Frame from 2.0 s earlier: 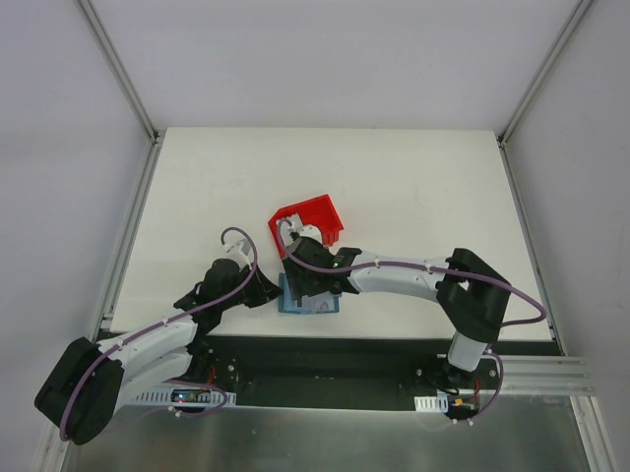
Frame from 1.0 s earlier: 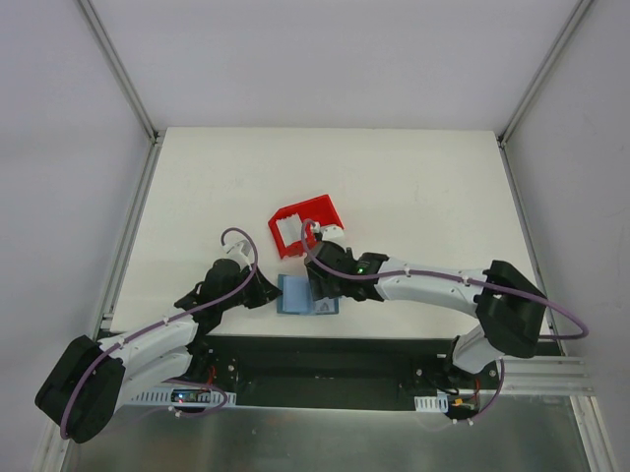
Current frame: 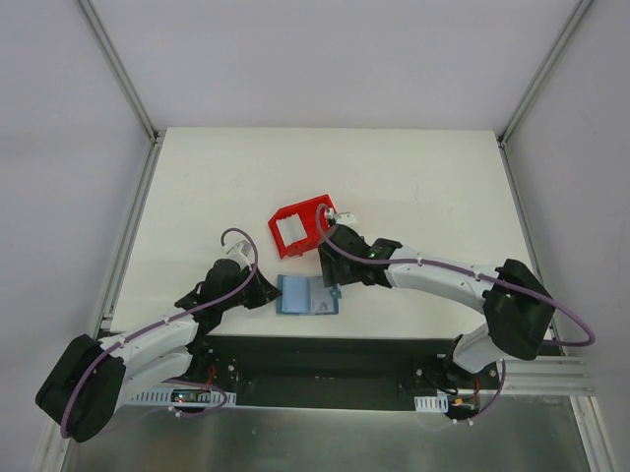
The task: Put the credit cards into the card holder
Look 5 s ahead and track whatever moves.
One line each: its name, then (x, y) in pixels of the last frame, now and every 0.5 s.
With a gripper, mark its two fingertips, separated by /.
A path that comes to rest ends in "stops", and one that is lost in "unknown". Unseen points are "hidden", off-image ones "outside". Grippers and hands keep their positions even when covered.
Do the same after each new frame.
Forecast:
white credit card with black stripe: (293, 228) (293, 228) (293, 228) (293, 228) (293, 228) (293, 228) (293, 228) (298, 224) (311, 222) (336, 239) (357, 256)
robot's right gripper: (328, 277)/(349, 272) (298, 227)/(321, 222) (291, 224)/(313, 221) (288, 229)/(309, 227) (286, 230)/(305, 229) (288, 227)/(302, 227) (291, 225)/(301, 224) (298, 223)/(300, 223) (309, 218)/(309, 218) (324, 205)/(324, 205) (361, 265)/(361, 265)

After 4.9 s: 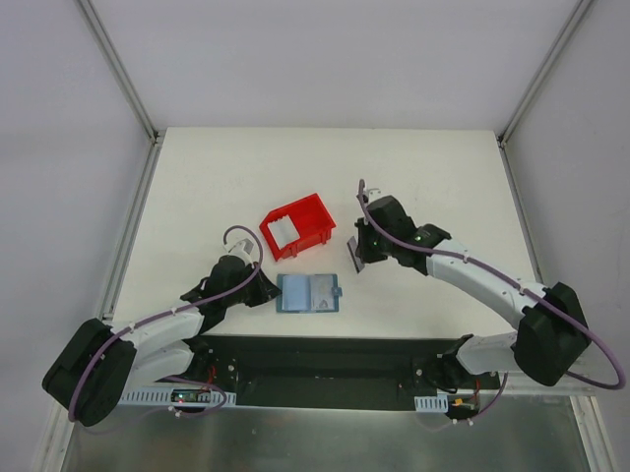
white credit card with black stripe: (356, 253) (358, 269) (359, 279) (357, 277) (355, 276) (347, 277) (338, 277) (332, 278) (329, 281) (323, 287) (316, 290)
robot's right gripper: (358, 253)/(358, 253) (359, 275)/(359, 275) (358, 279)/(358, 279) (355, 273)/(355, 273) (354, 278)/(354, 278) (344, 275)/(344, 275) (333, 275)/(333, 275) (330, 280)/(330, 280) (328, 282)/(328, 282) (320, 288)/(320, 288) (310, 291)/(310, 291)

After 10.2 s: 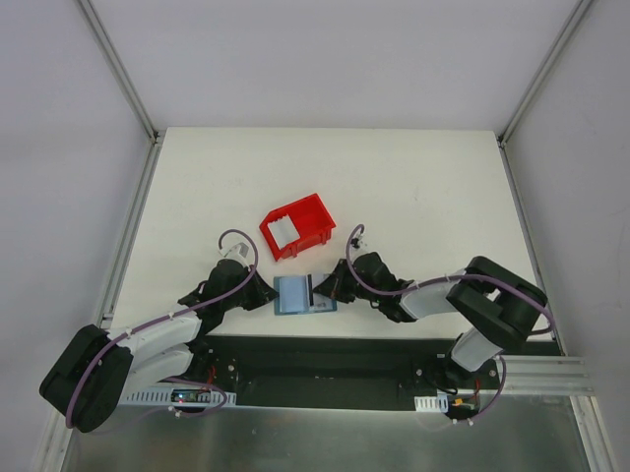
white credit card with black stripe: (320, 289) (318, 290) (318, 290) (313, 290) (314, 290) (316, 290) (313, 290) (310, 290) stops
robot's right gripper: (314, 290)/(314, 290) (311, 290)/(311, 290) (311, 290)/(311, 290) (308, 292)/(308, 292) (310, 290)/(310, 290) (310, 290)/(310, 290) (307, 291)/(307, 291) (306, 291)/(306, 291) (301, 291)/(301, 291) (305, 286)/(314, 289) (297, 294)/(307, 295)

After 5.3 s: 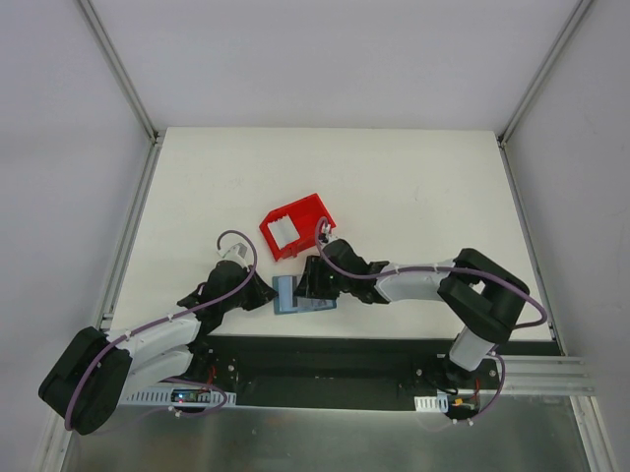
robot's right gripper: (295, 293)/(307, 294) (297, 290)/(313, 290) (297, 292)/(310, 291) (294, 293)/(304, 292) (297, 293)/(300, 293) (293, 291)/(307, 289) (308, 285)/(317, 284) (321, 283)/(333, 280) (294, 230)/(314, 225) (285, 225)/(304, 221) (282, 228)/(301, 224)

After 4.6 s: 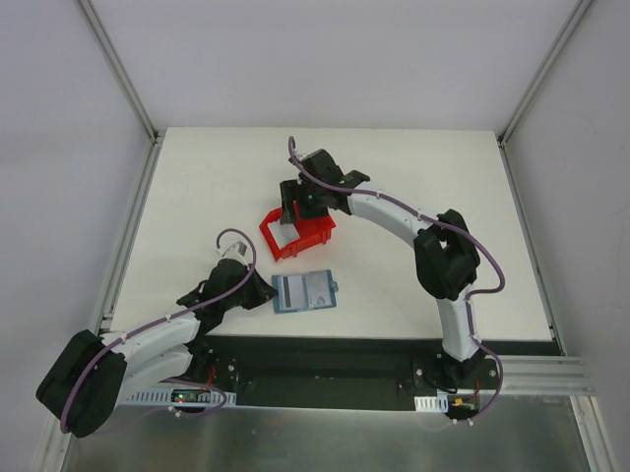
white credit card with black stripe: (286, 230) (286, 230) (286, 230) (286, 230) (289, 226) (297, 221) (306, 228) (295, 274) (288, 279) (287, 277) (292, 280)
robot's right gripper: (283, 222)/(302, 218) (281, 230)/(299, 226) (281, 229)/(294, 228) (286, 229)/(292, 229) (289, 226)/(291, 226) (298, 211)/(298, 211) (307, 227)/(307, 227) (293, 271)/(293, 271) (289, 276)/(289, 276) (288, 275)/(288, 275) (295, 279)/(295, 279)

